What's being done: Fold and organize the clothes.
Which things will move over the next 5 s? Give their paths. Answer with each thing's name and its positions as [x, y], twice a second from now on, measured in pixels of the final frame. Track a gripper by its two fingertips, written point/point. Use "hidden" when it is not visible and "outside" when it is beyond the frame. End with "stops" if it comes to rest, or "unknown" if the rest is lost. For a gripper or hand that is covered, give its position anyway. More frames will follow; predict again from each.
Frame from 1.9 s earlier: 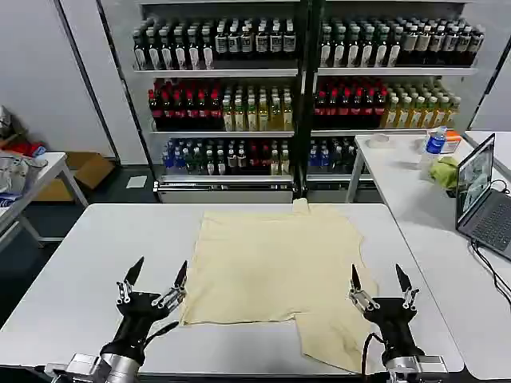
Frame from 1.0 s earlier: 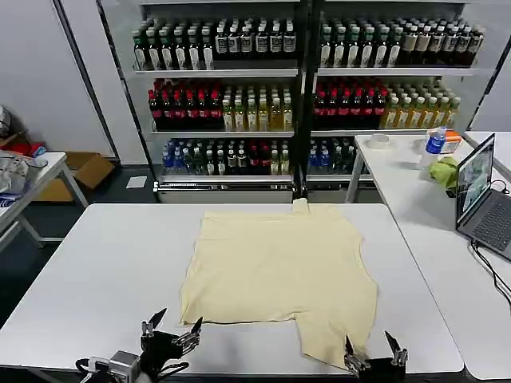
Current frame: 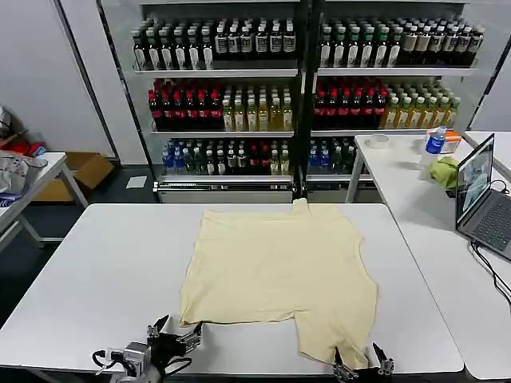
pale yellow t-shirt: [283, 275] [283, 275] [283, 275] [283, 278] [283, 280] [282, 274] [280, 266] [279, 263] [279, 261] stops
robot's left gripper: [181, 319]/[195, 322] [188, 320]/[188, 320] [189, 321]/[189, 321] [184, 316]/[185, 316] [177, 313]/[177, 313] [182, 309]/[182, 309] [184, 297]/[184, 297] [187, 279]/[187, 279] [195, 272]/[195, 272] [187, 267]/[211, 274] [183, 272]/[208, 278]
robot's right gripper: [334, 349]/[365, 344] [347, 347]/[350, 347] [352, 347]/[352, 347] [358, 342]/[358, 342] [365, 327]/[365, 327] [365, 297]/[365, 297] [359, 273]/[359, 273] [350, 254]/[350, 254] [342, 252]/[342, 252] [326, 260]/[351, 252] [334, 260]/[362, 253]

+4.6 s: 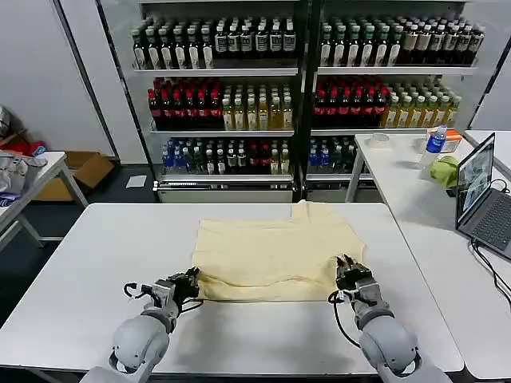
pale yellow t-shirt: [279, 259] [279, 259] [279, 259] [279, 258] [279, 258] [280, 264] [280, 277] [280, 294] [279, 301] stops
robot's left gripper: [187, 267]/[211, 274] [182, 274]/[207, 281] [185, 289]/[203, 293] [194, 290]/[194, 290] [192, 289]/[192, 289] [190, 292]/[190, 292] [180, 309]/[180, 309] [169, 329]/[174, 330] [152, 330]/[183, 338] [145, 308]/[175, 315] [157, 270]/[184, 275]
robot's right gripper: [326, 260]/[352, 252] [338, 263]/[366, 256] [360, 283]/[389, 280] [366, 293]/[366, 293] [360, 296]/[360, 296] [363, 302]/[363, 302] [372, 324]/[372, 324] [363, 346]/[395, 340] [370, 336]/[403, 329] [365, 300]/[397, 294] [345, 260]/[373, 256]

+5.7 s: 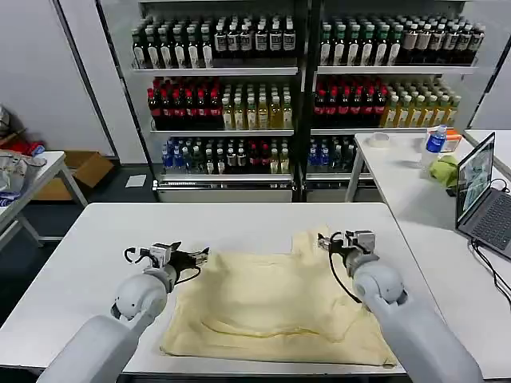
pale yellow t-shirt: [278, 304] [278, 304] [278, 304] [278, 304] [278, 304] [277, 302] [277, 302] [277, 306] [277, 312] [278, 318] [279, 323]
robot's left gripper: [184, 244]/[208, 249] [188, 244]/[211, 249] [197, 251]/[202, 252] [201, 254]/[201, 255] [200, 256]/[201, 256] [196, 248]/[196, 248] [195, 246]/[195, 246] [193, 254]/[193, 254] [190, 270]/[190, 271] [188, 287]/[188, 287] [188, 306]/[190, 307]
robot's right gripper: [318, 232]/[341, 230] [315, 225]/[338, 223] [315, 227]/[334, 226] [323, 228]/[323, 228] [324, 224]/[324, 224] [329, 215]/[329, 215] [340, 214]/[340, 214] [354, 227]/[354, 227] [368, 241]/[368, 241] [373, 262]/[373, 262] [372, 286]/[372, 286]

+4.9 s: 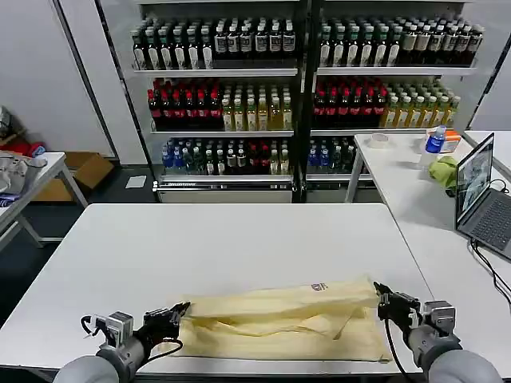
pale yellow t-shirt: [279, 323] [279, 324] [279, 324] [279, 324] [280, 324] [272, 321] [225, 312] [179, 302] [202, 305] [212, 306] [212, 307]
robot's left gripper: [189, 305]/[189, 305] [177, 306]/[203, 313] [173, 306]/[200, 312] [184, 317]/[193, 318] [193, 324]/[193, 324] [189, 319]/[189, 319] [140, 294]/[140, 294] [89, 273]/[89, 273] [155, 269]/[155, 269] [206, 282]/[207, 282] [218, 288]/[242, 284]
robot's right gripper: [373, 284]/[373, 284] [353, 296]/[382, 292] [355, 298]/[386, 293] [357, 300]/[388, 295] [359, 298]/[390, 294] [359, 297]/[390, 292] [358, 294]/[389, 288] [356, 287]/[387, 281] [354, 283]/[384, 278] stops

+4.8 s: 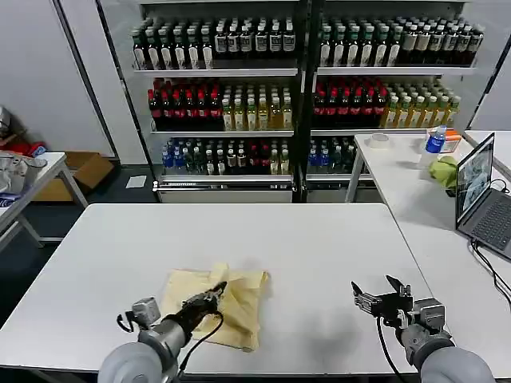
pale yellow t-shirt: [212, 306] [212, 307] [212, 307] [212, 307] [212, 307] [212, 307] [214, 307] [213, 307] [199, 301] [171, 289] [143, 278]
robot's left gripper: [212, 287]/[233, 283] [226, 284]/[250, 281] [198, 280]/[221, 275] [154, 282]/[179, 276] [162, 293]/[185, 287] [169, 295]/[189, 286] [183, 288]/[184, 287] [185, 287]/[185, 287] [173, 277]/[174, 277] [73, 229]/[73, 229] [110, 241]/[111, 241]

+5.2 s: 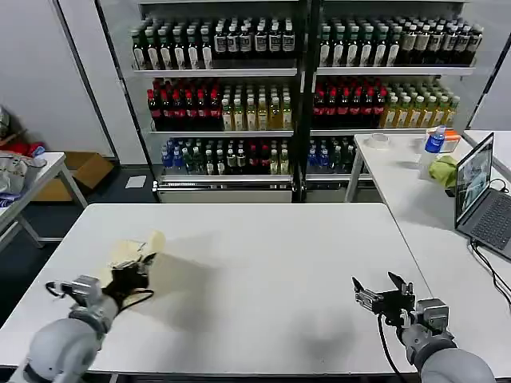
pale yellow t-shirt: [132, 273] [168, 273] [200, 272] [215, 273] [215, 273] [215, 273] [215, 273] [215, 273] [217, 273] [223, 272] [232, 272]
robot's left gripper: [145, 254]/[145, 254] [197, 260]/[198, 260] [230, 255]/[251, 259] [247, 244]/[271, 244] [187, 227]/[212, 226] [123, 232]/[153, 231] [111, 237]/[142, 235] stops
robot's right gripper: [352, 277]/[382, 272] [354, 279]/[384, 274] [355, 277]/[385, 273] [354, 274]/[384, 269] [333, 264]/[362, 260] [288, 261]/[312, 264] [254, 258]/[275, 265] [235, 259]/[257, 267] [240, 261]/[261, 269] [246, 260]/[267, 269] [258, 259]/[279, 267]

